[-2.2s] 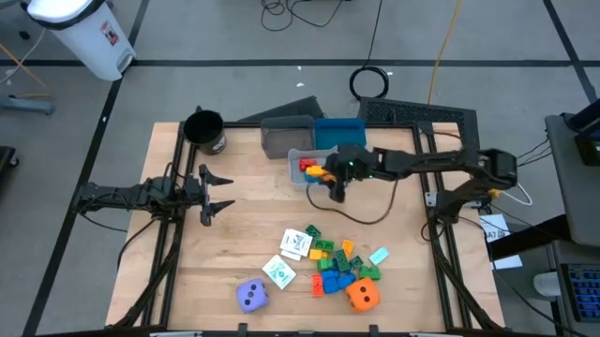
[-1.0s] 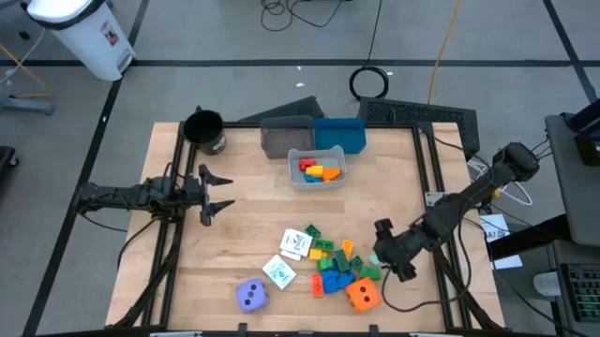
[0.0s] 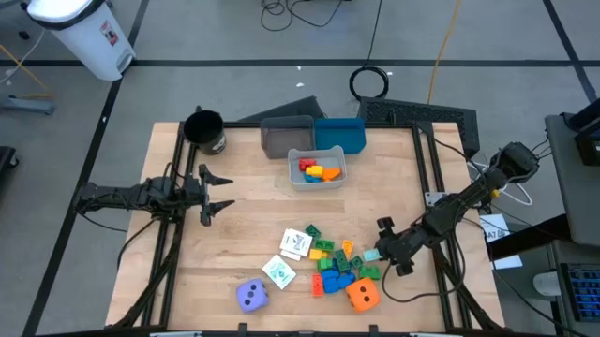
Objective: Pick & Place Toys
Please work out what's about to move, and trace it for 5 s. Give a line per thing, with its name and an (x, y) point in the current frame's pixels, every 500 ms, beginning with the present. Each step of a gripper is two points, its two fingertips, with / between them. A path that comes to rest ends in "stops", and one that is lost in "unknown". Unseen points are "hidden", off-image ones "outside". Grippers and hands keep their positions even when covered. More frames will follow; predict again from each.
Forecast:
light blue brick: (373, 254) (372, 253) (371, 253) (364, 250) (350, 243) (334, 210) (303, 168) (303, 165) (300, 178) stops
robot's right gripper: (379, 259)/(375, 249) (376, 260)/(372, 249) (376, 257)/(373, 250) (368, 252)/(366, 244) (352, 248)/(348, 239) (337, 216)/(332, 208) (303, 174)/(304, 167) (302, 171)/(305, 160) (308, 183)/(312, 168) (334, 256)/(330, 239) (345, 270)/(341, 255)

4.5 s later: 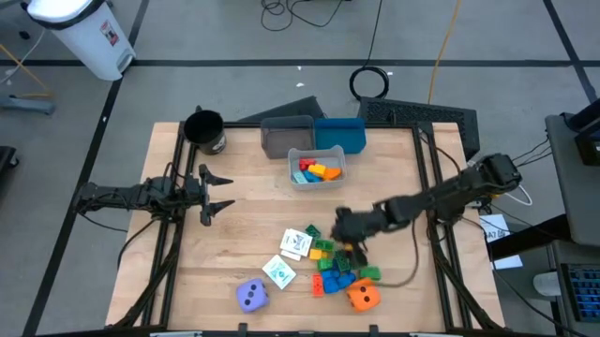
light orange brick: (347, 248) hidden hidden hidden hidden hidden hidden hidden hidden (360, 199) (349, 199)
long dark green brick: (342, 260) (340, 250) (339, 241) stops
robot's right gripper: (334, 256)/(330, 239) (345, 270)/(341, 255) (336, 236)/(337, 222) (345, 250)/(343, 235) (351, 252)/(352, 239) (351, 244)/(352, 232) (348, 227)/(349, 215) (364, 212)/(372, 200) (361, 211)/(369, 203) (365, 208)/(369, 203) (358, 205)/(360, 202)

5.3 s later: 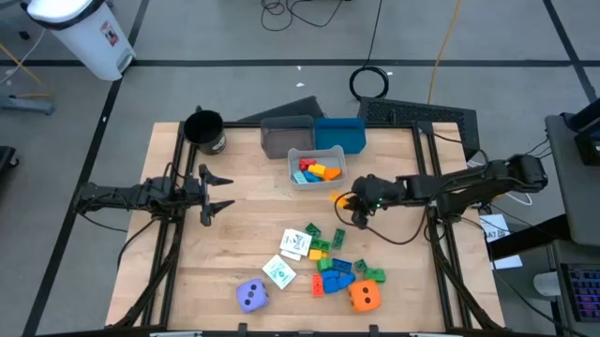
light orange brick: (338, 198) (334, 172) stops
bright green brick: (374, 275) (374, 275) (374, 275) (374, 275) (374, 275) (374, 275) (374, 275) (374, 275) (373, 263) (356, 222) (340, 181)
robot's right gripper: (343, 205)/(345, 201) (338, 173)/(340, 169) (336, 171)/(339, 165) (335, 186)/(337, 178) (344, 247)/(339, 229) (379, 274)/(374, 254) (381, 281)/(376, 262) (380, 282)/(375, 269) (382, 264)/(379, 254) (360, 214)/(362, 204) (331, 171)/(333, 162)

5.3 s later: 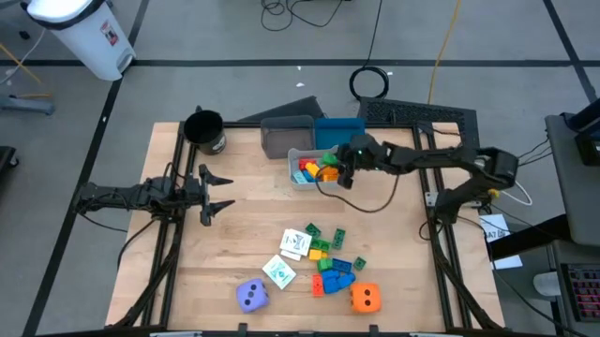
robot's left gripper: (234, 182)/(235, 201) (234, 182)/(235, 201) (232, 179)/(234, 199) (223, 170)/(220, 187) (237, 168)/(241, 178) (301, 199)/(303, 216) (317, 212)/(319, 230) (305, 196)/(311, 212) (308, 206)/(310, 223) (308, 214)/(309, 225) (311, 194)/(312, 203)
robot's right gripper: (331, 164)/(334, 155) (334, 167)/(341, 148) (358, 175)/(364, 155) (358, 175)/(364, 155) (353, 178)/(359, 158) (350, 177)/(356, 158) (350, 184)/(353, 165) stops

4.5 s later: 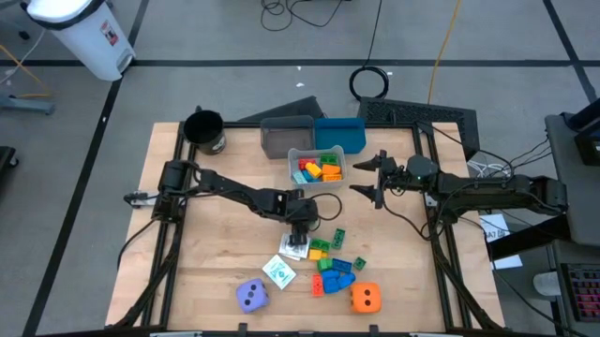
wide green brick: (320, 244) (320, 244) (320, 244) (320, 244) (320, 244) (320, 244) (321, 240) (322, 236) (322, 232) (325, 235) (325, 229)
robot's left gripper: (308, 215)/(309, 225) (311, 191)/(312, 200) (299, 165)/(304, 172) (298, 164)/(305, 176) (324, 198)/(327, 213) (324, 229)/(321, 245) (328, 235)/(324, 248) (319, 208)/(318, 223) (322, 221)/(322, 236) (321, 228)/(322, 242) (321, 224)/(321, 232)

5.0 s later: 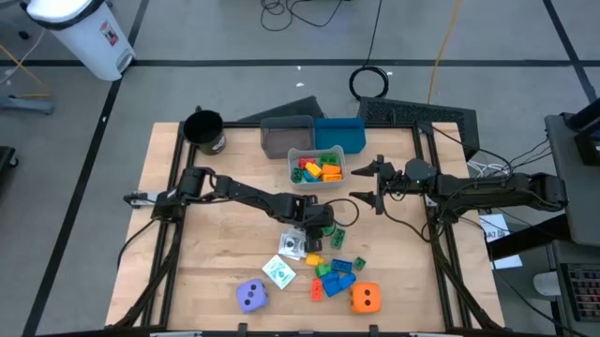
wide green brick: (325, 229) (318, 211) (311, 167) (305, 164) (298, 164) hidden hidden hidden hidden hidden hidden
long dark green brick: (338, 239) (338, 239) (338, 239) (338, 239) (338, 239) (338, 239) (338, 236) (337, 228) (337, 220) (339, 201) (341, 187)
robot's left gripper: (321, 224)/(321, 232) (316, 203)/(317, 211) (300, 156)/(304, 164) (293, 165)/(299, 173) (290, 156)/(302, 172) (312, 159)/(321, 180) (311, 162)/(320, 182) (310, 162)/(319, 183) (310, 163)/(321, 182) (331, 166)/(343, 183) (336, 171)/(347, 189)
robot's right gripper: (349, 191)/(351, 172) (350, 191)/(351, 172) (350, 191)/(351, 172) (350, 192)/(351, 173) (350, 192)/(351, 173) (345, 237)/(340, 216) (340, 247)/(332, 228) (337, 237)/(333, 224) (338, 222)/(336, 214) (343, 183)/(345, 176) (340, 181)/(344, 174)

